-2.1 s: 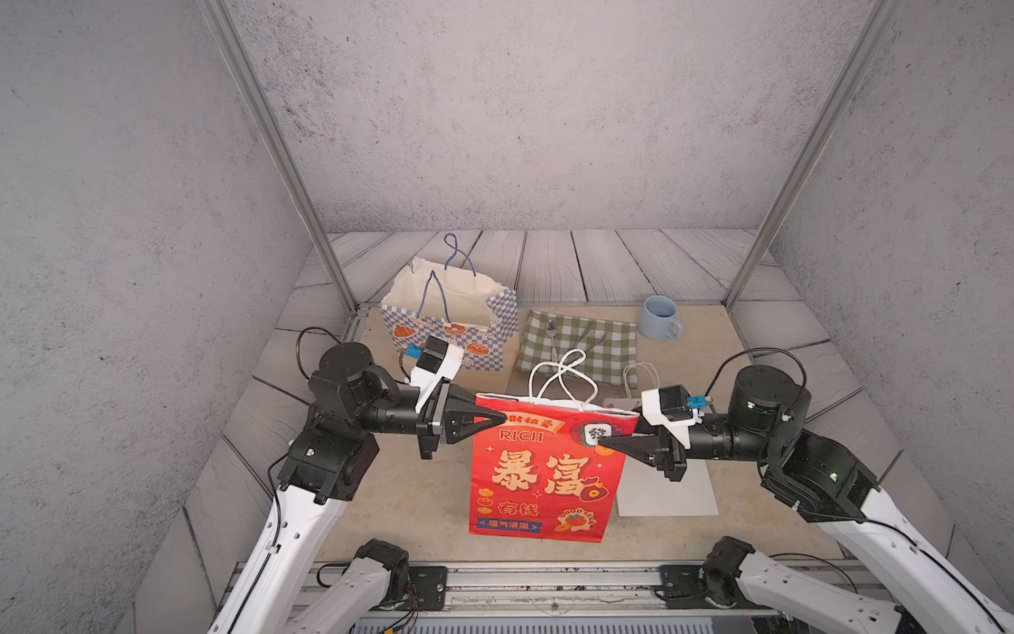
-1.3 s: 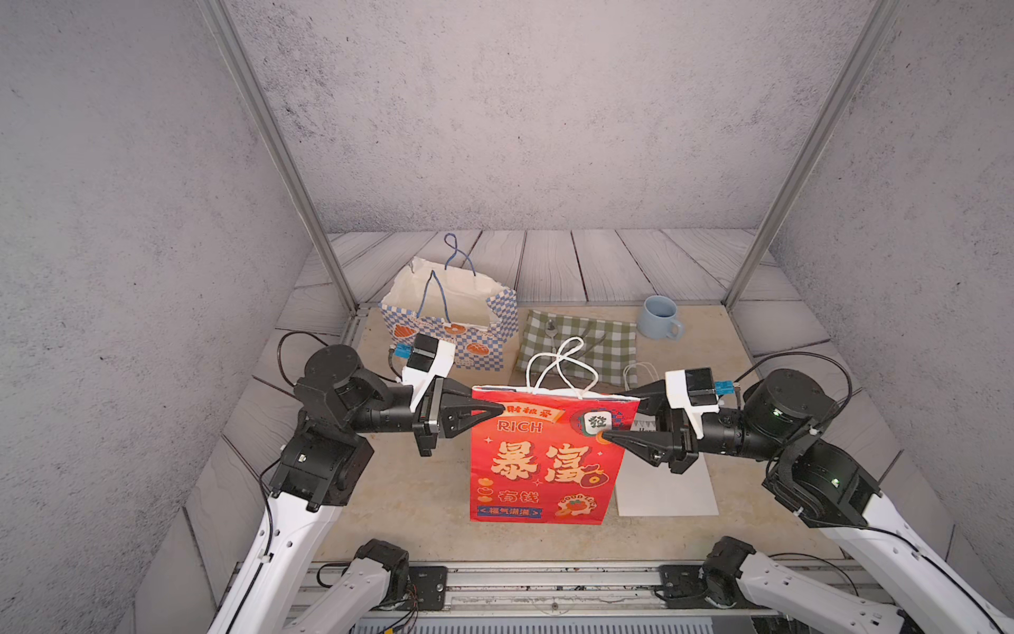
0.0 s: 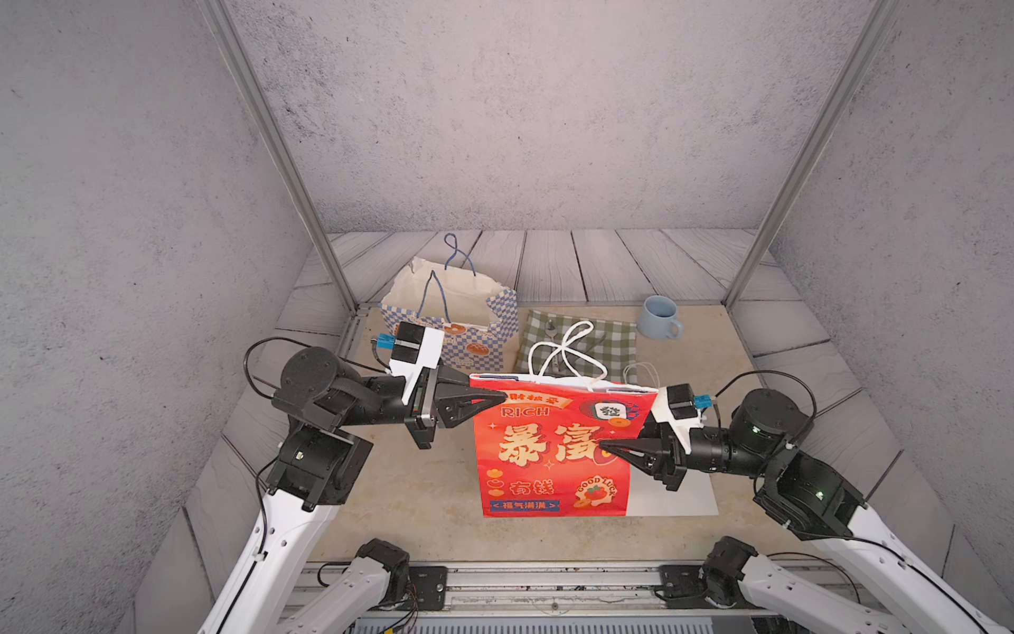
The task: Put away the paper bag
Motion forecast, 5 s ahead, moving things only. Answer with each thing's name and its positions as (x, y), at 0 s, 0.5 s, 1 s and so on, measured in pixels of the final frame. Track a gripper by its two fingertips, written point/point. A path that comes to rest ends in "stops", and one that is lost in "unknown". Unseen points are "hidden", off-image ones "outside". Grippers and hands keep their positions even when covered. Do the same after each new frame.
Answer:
robot's left gripper: (505, 393)/(505, 395) (507, 394)/(507, 396) (509, 393)/(509, 394) (510, 391)/(512, 431) (517, 409)/(516, 423) (517, 413)/(514, 435) (518, 435)/(518, 436) (514, 435)/(513, 450) (512, 421)/(512, 454) (509, 389)/(510, 423) (513, 404)/(513, 406)
robot's right gripper: (601, 444)/(602, 431) (606, 447)/(611, 402) (610, 406)/(610, 403) (616, 410)/(616, 409) (618, 417)/(618, 416) (620, 417)/(620, 415) (620, 413)/(620, 412) (622, 411)/(622, 410) (622, 409)/(622, 407) (607, 415)/(607, 413) (604, 435)/(606, 399)

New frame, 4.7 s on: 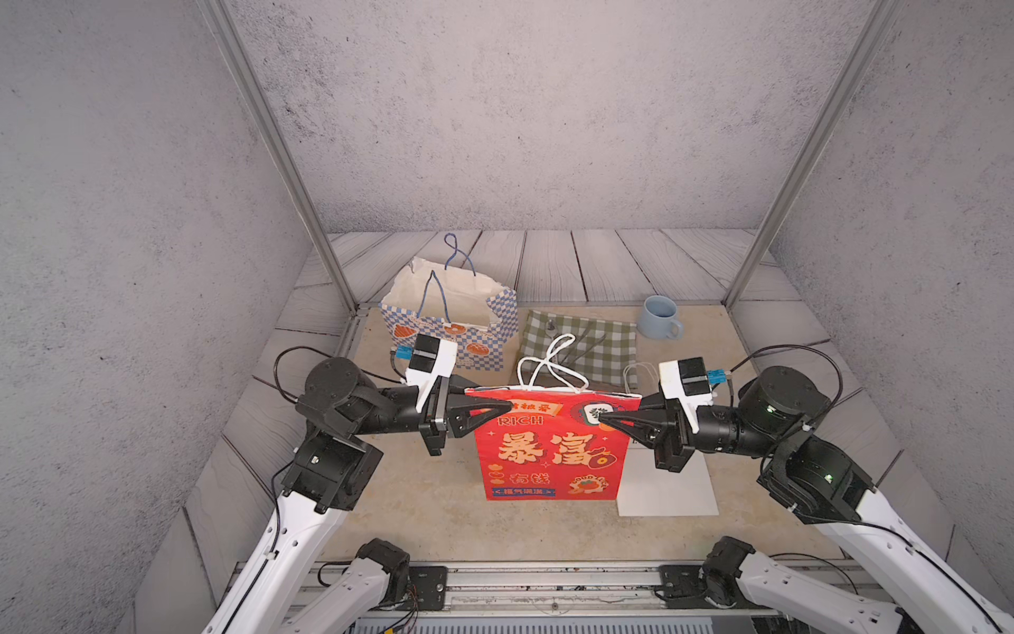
red paper gift bag: (553, 442) (555, 447) (554, 454) (556, 452) (555, 454) (550, 460) (559, 426) (566, 389) (563, 369) (560, 349) (556, 348)
robot's left gripper: (511, 399)/(511, 405) (515, 408)/(515, 409) (520, 411)/(520, 413) (520, 411)/(520, 413) (518, 414)/(518, 416) (521, 419)/(521, 420) (505, 367)/(523, 414) (503, 364)/(542, 401) (535, 363)/(581, 397) (550, 355)/(585, 379) (553, 353)/(574, 366)
robot's right gripper: (602, 417)/(602, 415) (612, 429)/(615, 397) (610, 433)/(612, 402) (603, 439)/(604, 434) (610, 448)/(615, 412) (606, 434)/(607, 427) (607, 412)/(607, 411) (604, 362)/(605, 362) (596, 338)/(597, 339) stops

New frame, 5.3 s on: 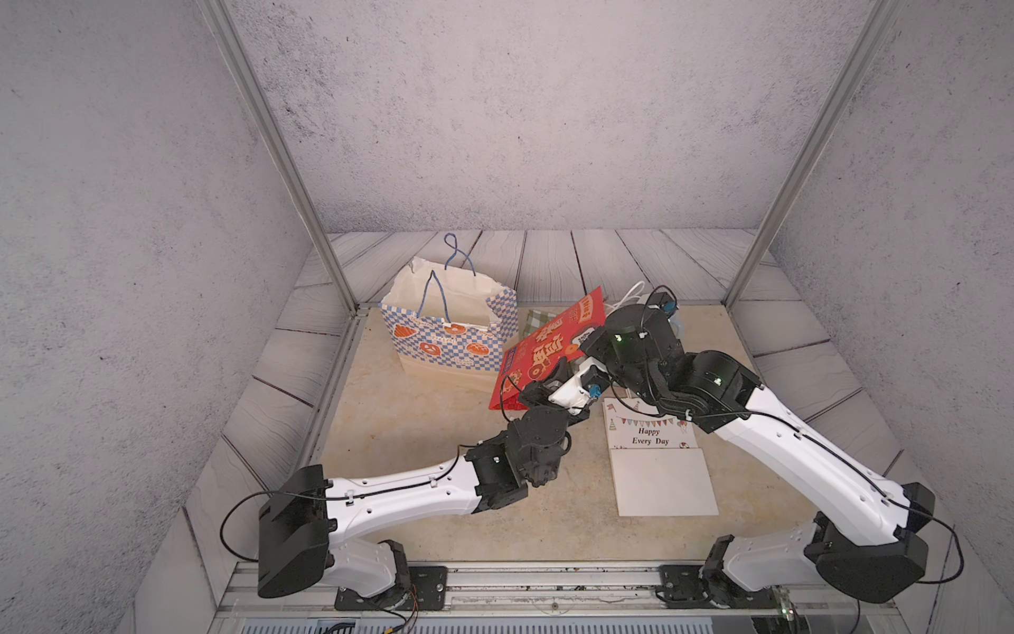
red paper gift bag: (550, 353) (540, 358) (530, 362) (543, 386) (573, 394) (594, 394) (598, 396) (593, 394) (590, 393) stops
robot's left gripper: (562, 358)/(564, 360) (551, 359)/(553, 359) (517, 359)/(519, 360) (504, 377)/(505, 378) (519, 388)/(520, 389) (528, 384)/(528, 385) (531, 378)/(533, 387) (540, 369)/(547, 393) (548, 392)/(548, 394) (544, 389)/(544, 390) (542, 380)/(542, 380)
robot's right gripper: (593, 335)/(594, 336) (581, 317)/(608, 346) (634, 357)/(667, 349) (618, 376)/(648, 356) (644, 373)/(656, 344) (653, 383)/(650, 348) (646, 358)/(646, 357) (638, 365)/(638, 364) (635, 361)/(635, 361) (641, 397)/(636, 373) (635, 387)/(634, 384)

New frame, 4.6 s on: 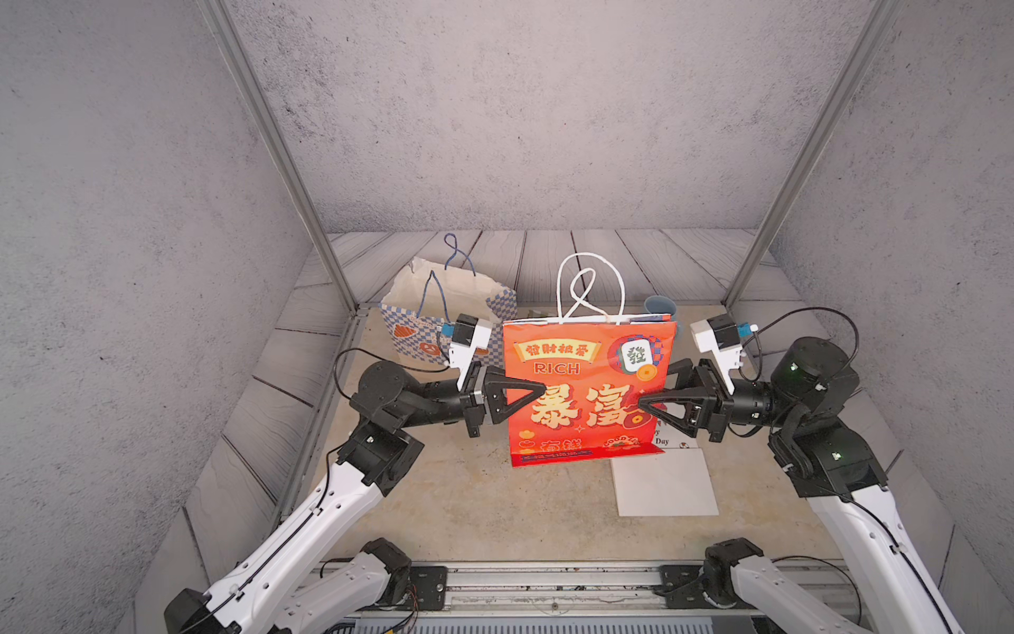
red paper gift bag: (586, 388) (588, 388) (590, 389) (591, 391) (593, 395) (593, 391) (596, 375) (596, 373) (599, 370) (606, 380) (609, 379)
robot's right gripper: (639, 399)/(635, 380) (638, 394)/(633, 376) (647, 358)/(646, 357) (654, 342)/(653, 337) (654, 341)/(653, 330) (655, 360)/(653, 332) (651, 380)/(649, 360) (659, 403)/(666, 356) (668, 464)/(692, 420) (642, 451)/(646, 410) (650, 437)/(647, 414)

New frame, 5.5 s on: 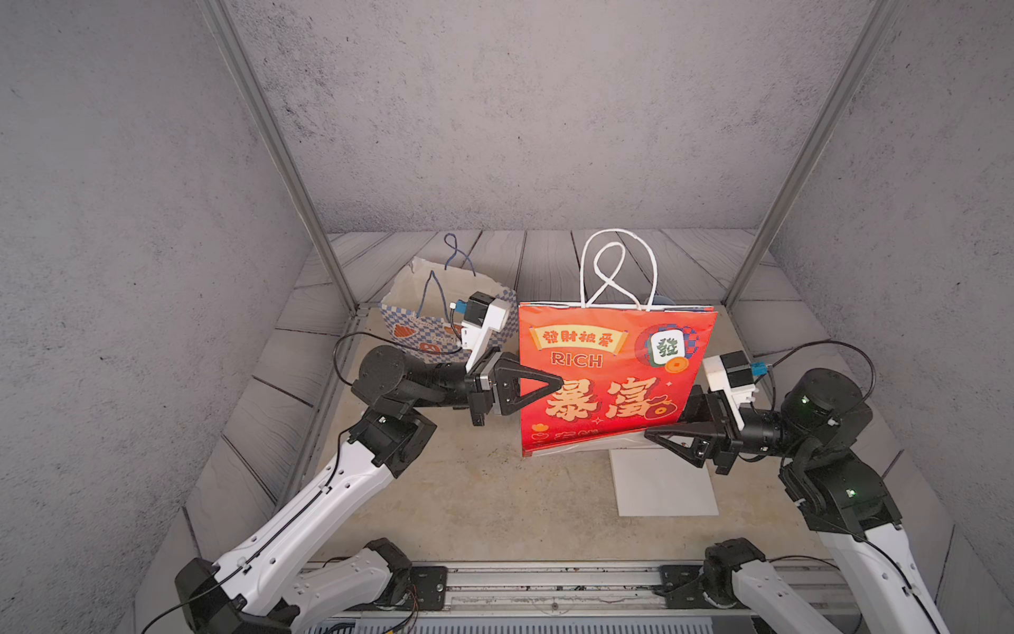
robot's left gripper: (560, 381)/(560, 382) (562, 374)/(562, 378) (532, 369)/(538, 415) (553, 403)/(551, 447) (556, 413)/(555, 422) (555, 395)/(556, 422) (556, 393)/(556, 407) (556, 378)/(556, 384) (556, 356)/(558, 380) (559, 357)/(559, 359) (555, 335)/(558, 353)
robot's right gripper: (645, 429)/(642, 406) (642, 414)/(642, 413) (650, 412)/(650, 411) (651, 405)/(651, 404) (649, 403)/(649, 401) (648, 404)/(647, 403) (646, 404)/(646, 403) (646, 405)/(645, 404) (645, 407)/(645, 406) (647, 411)/(646, 409) (646, 416)/(646, 415)

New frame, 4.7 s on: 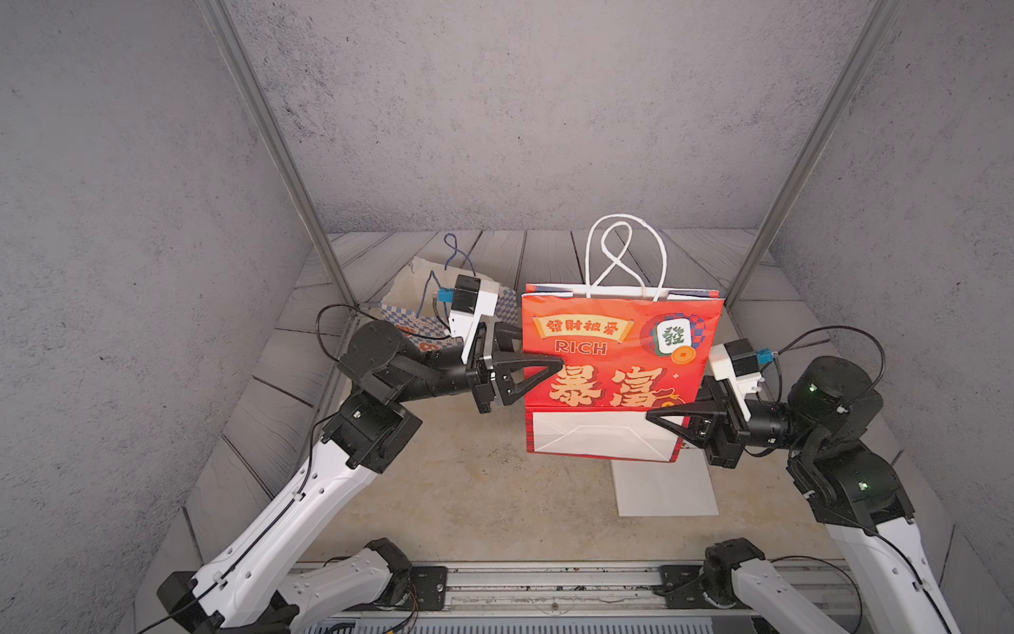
red paper gift bag: (618, 371) (614, 379) (613, 386) (613, 386) (609, 371) (605, 363) (602, 360) (587, 332) (604, 363) (656, 408) (688, 437)
robot's left gripper: (558, 343)/(560, 362) (557, 338)/(558, 345) (555, 324)/(558, 346) (556, 326)/(557, 330) (540, 361)/(552, 393) (551, 383)/(553, 401) (555, 390)/(555, 391) (552, 359)/(553, 360) (582, 390)/(583, 390) (639, 439)/(640, 439) (671, 449)/(672, 449)
robot's right gripper: (647, 412)/(646, 411) (646, 418)/(646, 417) (645, 421)/(645, 420) (646, 426)/(646, 425) (641, 408)/(641, 406) (637, 403)/(637, 402) (636, 404)/(635, 393) (652, 385)/(679, 360) (687, 396)/(734, 384) stops

